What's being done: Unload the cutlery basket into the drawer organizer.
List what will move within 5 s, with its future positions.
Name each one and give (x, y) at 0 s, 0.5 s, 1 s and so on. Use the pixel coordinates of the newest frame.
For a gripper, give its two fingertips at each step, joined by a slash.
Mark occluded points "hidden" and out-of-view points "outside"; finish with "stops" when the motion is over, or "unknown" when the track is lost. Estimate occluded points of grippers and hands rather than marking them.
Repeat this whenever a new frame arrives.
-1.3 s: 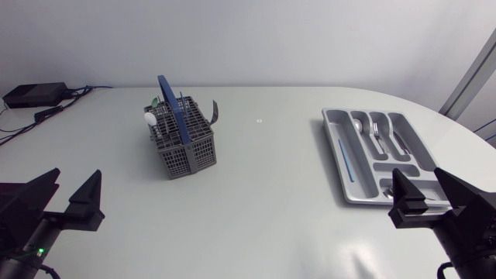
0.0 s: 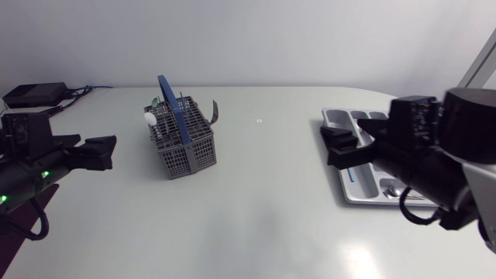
gray cutlery basket with blue handle: (181, 136) (181, 136) (181, 136) (179, 136) (175, 144) (206, 160) (218, 167) (222, 168) (227, 165) (231, 159) (232, 157)
robot's left gripper: (84, 142)/(121, 144) (103, 146)/(134, 155) (110, 150)/(133, 160) (113, 145)/(135, 157) (117, 144)/(138, 157) (126, 142)/(147, 157) (136, 144)/(155, 156) (167, 149)/(176, 157) (177, 155)/(185, 163) (189, 166)/(196, 175) (181, 163)/(188, 172)
robot's right gripper: (318, 130)/(357, 123) (234, 152)/(266, 134) (185, 137)/(215, 122) (168, 132)/(187, 123) (182, 140)/(188, 137) (243, 161)/(247, 157) (260, 146)/(282, 124) (271, 179)/(274, 176) (272, 178)/(274, 176) (283, 151)/(285, 150) (279, 167)/(281, 165)

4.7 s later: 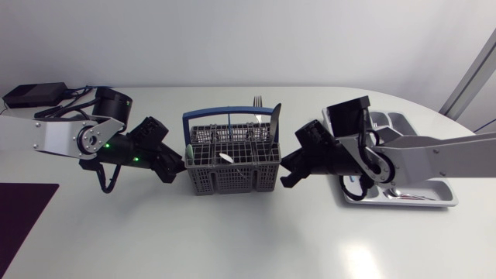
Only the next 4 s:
robot's left gripper: (183, 163)/(191, 172) (166, 153)/(176, 164) (163, 141)/(174, 160) (157, 147)/(170, 167) (159, 154)/(171, 172) (161, 154)/(173, 171) (166, 156)/(177, 174) (167, 161)/(177, 179) (166, 163)/(177, 182)
robot's right gripper: (278, 164)/(280, 162) (281, 163)/(290, 156) (280, 165)/(300, 149) (230, 165)/(252, 148) (189, 150)/(214, 139) (183, 154)/(203, 147) (179, 156)/(196, 149) (177, 152)/(186, 149) (177, 144)/(181, 142)

